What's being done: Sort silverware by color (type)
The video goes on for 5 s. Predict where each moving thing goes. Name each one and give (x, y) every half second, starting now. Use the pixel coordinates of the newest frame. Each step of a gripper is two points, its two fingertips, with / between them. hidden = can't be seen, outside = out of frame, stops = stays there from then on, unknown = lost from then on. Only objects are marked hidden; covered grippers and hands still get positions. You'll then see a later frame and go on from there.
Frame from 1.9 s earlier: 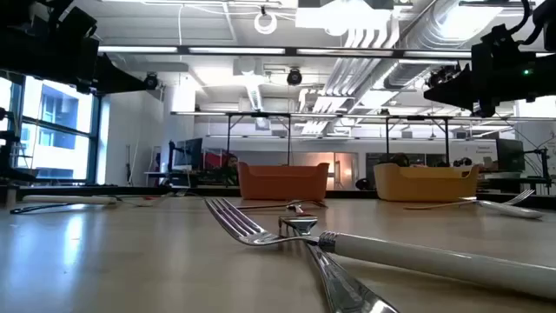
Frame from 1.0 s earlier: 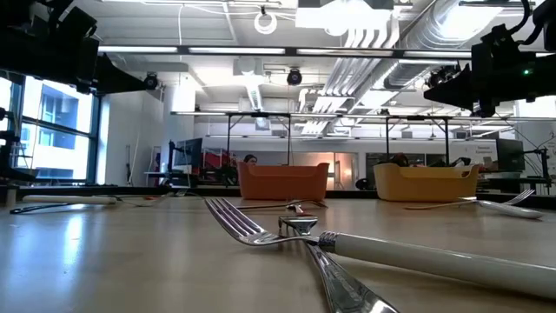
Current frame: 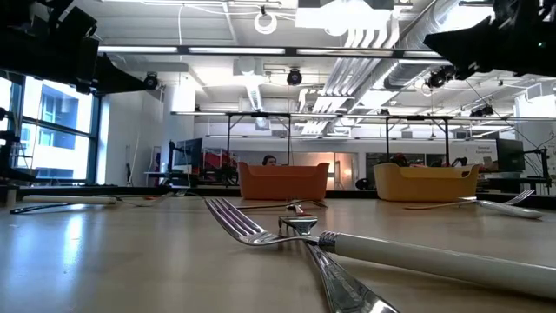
silver fork: (282, 205) (282, 205) (282, 205) (282, 205) (282, 205) (282, 205) (282, 205) (282, 205) (282, 205) (285, 200) (291, 189)
robot's right gripper: (423, 40)/(423, 40) (395, 98)/(395, 99) (425, 159)/(424, 160) (439, 196)/(437, 193) (458, 206)/(454, 202) (444, 203)/(442, 200) (342, 157)/(340, 159) (297, 164)/(295, 165) (278, 194)/(276, 194) (280, 210)/(277, 208) (277, 212)/(277, 212)

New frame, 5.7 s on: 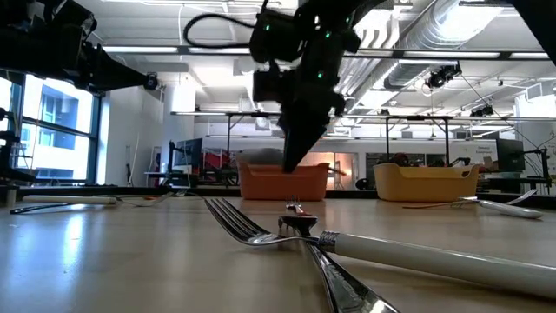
silver fork: (300, 172) (348, 165) (397, 157) (426, 153) hidden hidden hidden hidden hidden hidden hidden
robot's left gripper: (148, 82)/(148, 82) (148, 82)/(148, 82) (149, 79)/(149, 79) (149, 79)/(149, 79) (149, 79)/(149, 79) (149, 79)/(149, 79) (149, 79)/(149, 79) (151, 85)/(151, 85) (165, 103)/(165, 103) (153, 136)/(152, 136) (124, 183)/(120, 186)
robot's right gripper: (287, 169)/(287, 169) (343, 119)/(343, 119) (411, 133)/(411, 133) (424, 161)/(424, 161) (422, 183)/(422, 183) (424, 188)/(424, 188) (423, 185)/(423, 184) (433, 161)/(433, 160) (394, 110)/(394, 110) (347, 83)/(347, 83) (327, 100)/(327, 100)

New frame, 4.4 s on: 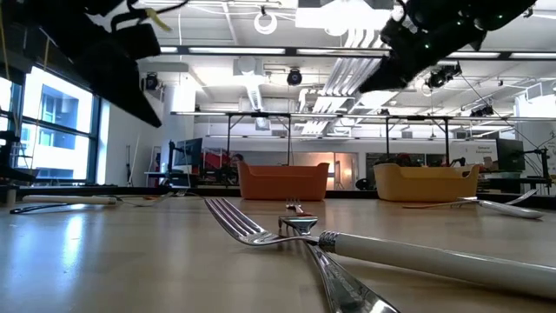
white-handled fork: (96, 200) (96, 200) (96, 200) (109, 199) (168, 198) (168, 198) (168, 198) (161, 199) (174, 193) (196, 179) (228, 154)
robot's left gripper: (159, 127)/(158, 126) (126, 177)/(123, 178) (120, 200)/(118, 202) (127, 197)/(126, 198) (203, 126)/(203, 126) (177, 164)/(171, 165) (175, 198)/(165, 200) (170, 202)/(166, 203) (184, 193)/(184, 193) (213, 169)/(212, 169) (233, 161)/(233, 161)
robot's right gripper: (357, 89)/(358, 89) (329, 96)/(329, 96) (325, 105)/(325, 105) stops

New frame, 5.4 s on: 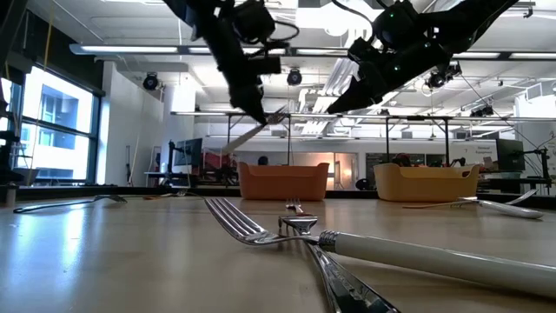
white-handled fork: (255, 131) (272, 135) hidden hidden hidden hidden hidden hidden hidden hidden hidden
robot's left gripper: (264, 121)/(264, 121) (281, 124)/(281, 124) (285, 159)/(285, 159) (280, 168)/(280, 168) (283, 158)/(283, 158) (278, 135)/(278, 135) (237, 101)/(237, 101) (202, 102)/(202, 102) (197, 106)/(197, 106) stops
robot's right gripper: (328, 111)/(328, 111) (327, 110)/(327, 110) (328, 112)/(328, 112) (328, 112)/(328, 112) (328, 112)/(328, 112) (318, 116)/(318, 116) (298, 135)/(298, 135) (354, 160)/(354, 160) (440, 187)/(438, 186) (453, 204)/(451, 202) (464, 212)/(464, 212)

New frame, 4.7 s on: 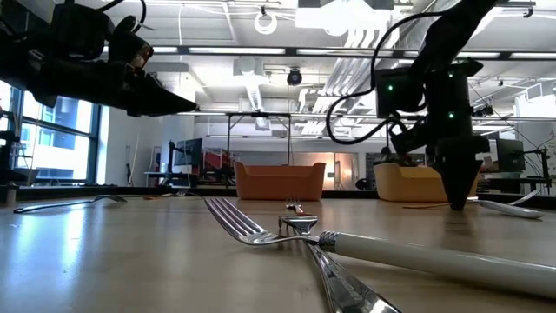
copper-tinted metal fork: (472, 202) (486, 199) (492, 145) hidden hidden hidden hidden hidden hidden hidden hidden
robot's left gripper: (197, 107)/(197, 107) (197, 106)/(197, 106) (197, 106)/(197, 106) (197, 106)/(197, 106) (200, 93)/(200, 93) (201, 89)/(201, 89) stops
robot's right gripper: (458, 211)/(455, 209) (469, 205)/(469, 205) (507, 145)/(507, 145) outside outside outside outside outside outside (382, 90)/(382, 90) (314, 99)/(314, 99)

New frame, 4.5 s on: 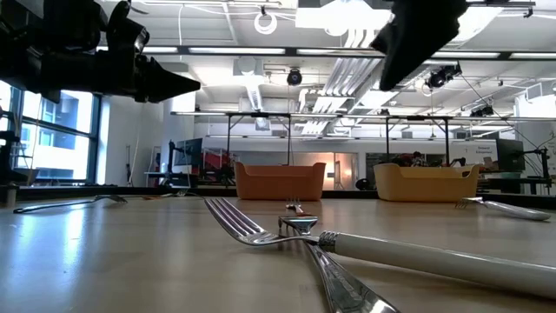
dark metal fork: (162, 196) (162, 196) (162, 196) (162, 196) (162, 196) (162, 196) (162, 192) (163, 185) (169, 175) (194, 158) (218, 141)
robot's left gripper: (201, 86)/(201, 86) (201, 86)/(201, 86) (208, 109)/(208, 109) (188, 137)/(188, 137) (180, 155)/(179, 157) (171, 176)/(171, 179) (180, 194)/(180, 199) (180, 198)/(180, 199) (188, 170)/(188, 170) (218, 147)/(218, 147) (244, 124)/(244, 124)
robot's right gripper: (382, 90)/(382, 90) (314, 99)/(314, 99) (293, 71)/(293, 71) (295, 72)/(295, 72) (307, 63)/(307, 63) (326, 52)/(326, 52) (327, 58)/(327, 58) (328, 60)/(328, 60) (330, 61)/(330, 61) (333, 66)/(333, 66) (335, 70)/(335, 70)

